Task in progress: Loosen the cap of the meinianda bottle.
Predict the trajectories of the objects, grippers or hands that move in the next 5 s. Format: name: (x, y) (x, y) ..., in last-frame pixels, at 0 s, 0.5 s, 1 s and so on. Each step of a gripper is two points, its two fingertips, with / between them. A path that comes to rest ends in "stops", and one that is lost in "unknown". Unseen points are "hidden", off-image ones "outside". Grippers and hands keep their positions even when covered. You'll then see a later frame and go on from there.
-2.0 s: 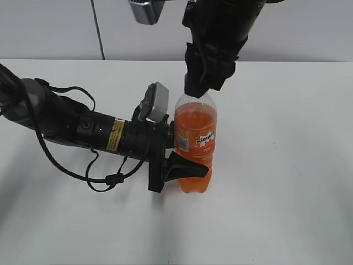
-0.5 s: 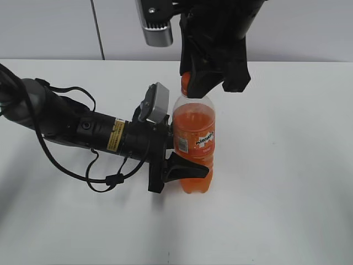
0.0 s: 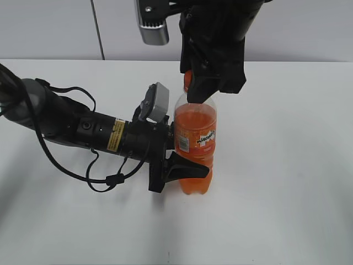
robot's right gripper: (194, 99)/(186, 75) (191, 90)/(187, 64) (168, 28)/(190, 15) (172, 23)/(207, 30) (191, 57)/(224, 63) (183, 72)/(216, 77) (180, 80)/(209, 84) (187, 81)/(206, 82) (190, 86)/(203, 77) (192, 90)/(195, 75) (194, 90)/(189, 75)

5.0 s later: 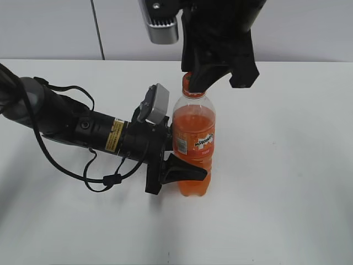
orange bottle cap: (194, 83) (194, 82) (195, 82) (198, 83) (201, 84) (201, 82) stops
robot's right gripper: (195, 90)/(188, 75) (194, 89)/(186, 75) (194, 89)/(187, 73) (185, 90)/(183, 71) (156, 52)/(169, 40) (173, 30)/(200, 34) (185, 46)/(217, 48) (181, 64)/(210, 65) (184, 74)/(213, 74) (186, 81)/(215, 81) (191, 81)/(210, 81)

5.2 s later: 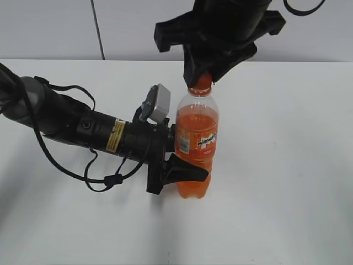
robot's right gripper: (191, 83)/(208, 79) (192, 90)/(200, 77) (198, 91)/(194, 75) (193, 90)/(185, 77) (183, 92)/(176, 77) (168, 62)/(177, 41) (171, 43)/(201, 40) (178, 60)/(209, 59) (185, 79)/(215, 77) (186, 81)/(214, 79) (190, 82)/(209, 81)

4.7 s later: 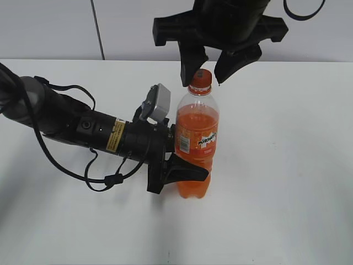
orange bottle cap: (200, 79) (201, 79) (197, 81) (196, 81) (195, 76) (196, 61) (234, 48) (310, 84) (326, 135) (317, 149) (308, 162)
robot's right gripper: (186, 82)/(214, 80) (190, 82)/(209, 81) (187, 90)/(197, 79) (192, 93)/(190, 78) (196, 91)/(189, 76) (190, 68)/(187, 50) (219, 42)/(230, 32) (310, 87)/(324, 86) (315, 141)/(329, 141) (304, 163)/(318, 164) (300, 164)/(320, 166)

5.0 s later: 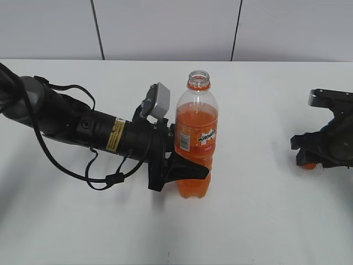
robot's left gripper: (205, 159)/(207, 175) (205, 159)/(207, 175) (206, 161)/(207, 182) (210, 141)/(210, 167) (215, 98)/(215, 129) (196, 10)/(207, 44) outside (11, 28)/(49, 34) outside/(15, 79) outside outside
robot's right gripper: (300, 164)/(320, 166) (297, 155)/(325, 159) (312, 106)/(342, 111) (314, 101)/(345, 105) (314, 101)/(345, 105) (319, 97)/(350, 102) (343, 87)/outside outside outside outside outside

